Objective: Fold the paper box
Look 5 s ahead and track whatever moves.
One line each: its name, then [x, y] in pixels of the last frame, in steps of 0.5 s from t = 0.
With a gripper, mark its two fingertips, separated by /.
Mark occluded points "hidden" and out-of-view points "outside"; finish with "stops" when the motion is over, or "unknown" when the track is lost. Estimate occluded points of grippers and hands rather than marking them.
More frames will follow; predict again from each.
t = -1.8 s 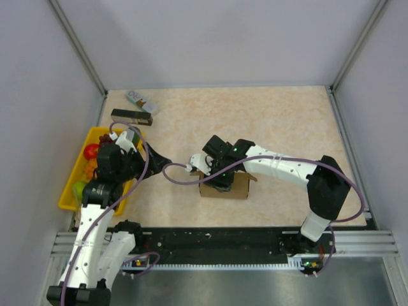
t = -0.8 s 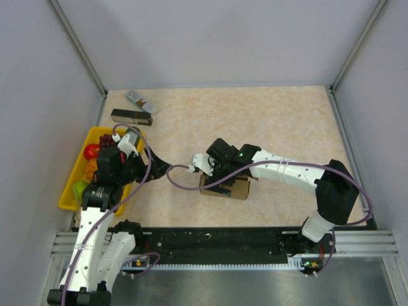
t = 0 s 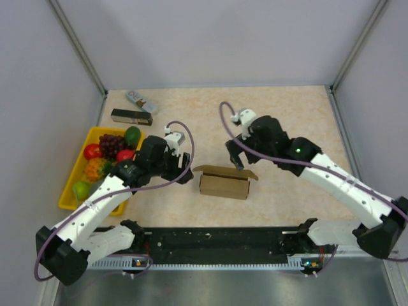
robot's left gripper: [178, 171]/[192, 176] [187, 163]/[198, 171] [193, 165]/[201, 172] [196, 167]/[199, 170] [198, 168]/[199, 169] [201, 170]/[201, 170] [202, 174]/[202, 174] [203, 179]/[203, 179] [202, 180]/[202, 180] [203, 183]/[203, 183] [204, 183]/[204, 183]
robot's right gripper: [232, 159]/[251, 145] [251, 170]/[257, 168] [251, 173]/[258, 170] [252, 175]/[255, 173] [251, 178]/[254, 176] [251, 180]/[251, 180] [250, 182]/[251, 182] [246, 188]/[257, 186] [249, 195]/[261, 197] [247, 193]/[255, 196] [247, 192]/[253, 194]

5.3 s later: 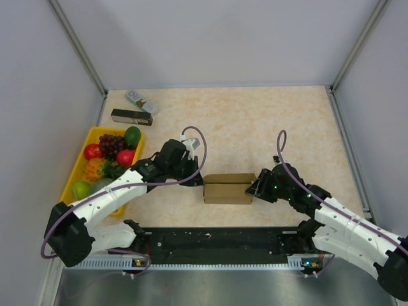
robot's left gripper: [204, 183]/[204, 183] [203, 185]/[203, 185] [203, 184]/[203, 184] [204, 185]/[204, 185] [203, 189]/[203, 189] [203, 191]/[203, 191] stops
robot's right gripper: [247, 192]/[253, 194] [246, 191]/[253, 193] [247, 191]/[253, 193] [246, 191]/[253, 193] [246, 191]/[253, 193] [246, 192]/[254, 194] [250, 189]/[262, 187] [250, 191]/[258, 188] [255, 190]/[256, 189] [254, 187]/[254, 187] [251, 188]/[251, 188]

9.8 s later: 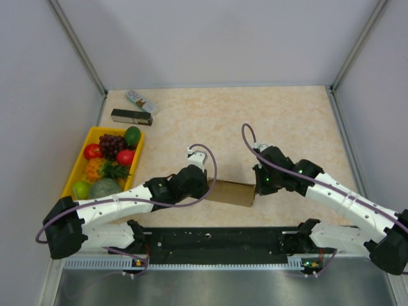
robot's left gripper: [205, 188]/[208, 188] [205, 188]/[208, 188] [203, 188]/[209, 189] [192, 192]/[208, 197] [194, 174]/[213, 173] [201, 184]/[216, 185] [199, 180]/[215, 181] [201, 182]/[214, 182] [204, 184]/[208, 184] [202, 188]/[211, 187] [203, 190]/[208, 189]
robot's right gripper: [257, 190]/[257, 190] [256, 190]/[256, 190] [255, 192]/[256, 192] [254, 191]/[254, 191] [254, 191]/[254, 191] [254, 191]/[254, 191] [253, 191]/[253, 191] [252, 191]/[252, 191] [252, 191]/[253, 191] [251, 191]/[251, 190] [248, 191]/[252, 190]

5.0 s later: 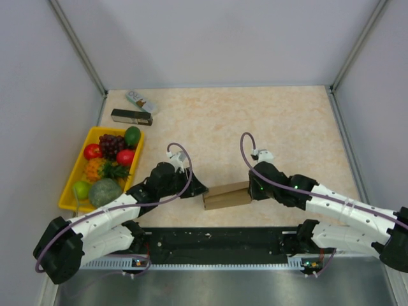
brown cardboard box: [227, 196] [229, 197] [229, 197] [227, 197] [227, 198] [225, 201] [225, 202] [225, 202] [225, 199] [225, 186] [230, 162]
robot's left gripper: [203, 190]/[208, 189] [204, 190]/[208, 189] [204, 190]/[208, 189] [202, 189]/[207, 189] [201, 190]/[207, 189] [202, 196]/[209, 196] [198, 205]/[207, 205] [199, 205]/[205, 205] [199, 202]/[204, 202] [200, 187]/[204, 188] [210, 153]/[212, 154]
robot's right gripper: [249, 191]/[252, 190] [243, 186]/[259, 183] [246, 189]/[256, 193] [243, 190]/[253, 194] [247, 191]/[252, 193] [247, 191]/[249, 192] [247, 191]/[249, 192] [247, 191]/[249, 192] [247, 190]/[248, 191] [248, 184]/[249, 184] [251, 164]/[252, 164]

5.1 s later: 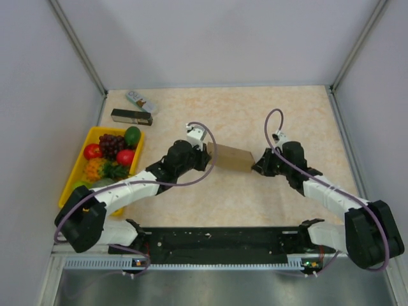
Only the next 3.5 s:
brown cardboard box: [231, 157] [228, 169] [231, 164] [235, 157] [239, 151] [269, 123] [297, 105] [305, 102]
robot's left gripper: [209, 156]/[211, 157] [196, 173]/[203, 175] [183, 179]/[191, 181] [178, 185]/[186, 187] [179, 187]/[186, 189] [186, 186]/[194, 189] [191, 183]/[199, 186] [197, 182]/[204, 185]
robot's right gripper: [252, 167]/[252, 167] [252, 182]/[258, 183] [212, 181]/[230, 177] [221, 186]/[232, 168] [227, 169]/[237, 154] [254, 131]/[268, 121] [284, 109]/[300, 103] [286, 106]/[303, 103]

